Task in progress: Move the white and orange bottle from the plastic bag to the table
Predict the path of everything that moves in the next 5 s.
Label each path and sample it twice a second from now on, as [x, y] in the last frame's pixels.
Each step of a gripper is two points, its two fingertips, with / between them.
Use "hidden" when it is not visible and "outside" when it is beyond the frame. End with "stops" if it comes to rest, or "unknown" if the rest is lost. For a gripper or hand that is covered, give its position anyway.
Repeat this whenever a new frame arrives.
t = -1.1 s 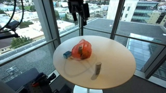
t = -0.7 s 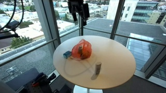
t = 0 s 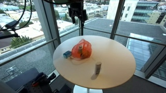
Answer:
white and orange bottle: [80, 50] [80, 50] [80, 50] [80, 50] [80, 50] [80, 50] [80, 50] [81, 50] [81, 49] [82, 47] [83, 44]
gripper: [82, 27]/[74, 24] [84, 33]/[77, 30] [84, 41]/[78, 38] [85, 44]/[79, 41] [86, 46]/[80, 43] [85, 48]/[80, 45] [84, 48]/[79, 45] [83, 48]/[79, 46] [82, 48]/[80, 47] [83, 44]/[80, 43] [83, 41]/[81, 39]

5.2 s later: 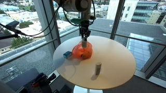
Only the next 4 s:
white and orange bottle: [84, 43] [91, 48] [92, 55] [92, 59] [92, 61] stops
gripper: [86, 41]/[83, 39] [93, 46]/[90, 44] [93, 53]/[90, 51] [94, 58]/[92, 55] [95, 59]/[91, 55] [93, 53]/[88, 48] [85, 45]/[79, 41] [80, 38]/[73, 35] [78, 28]/[71, 26]

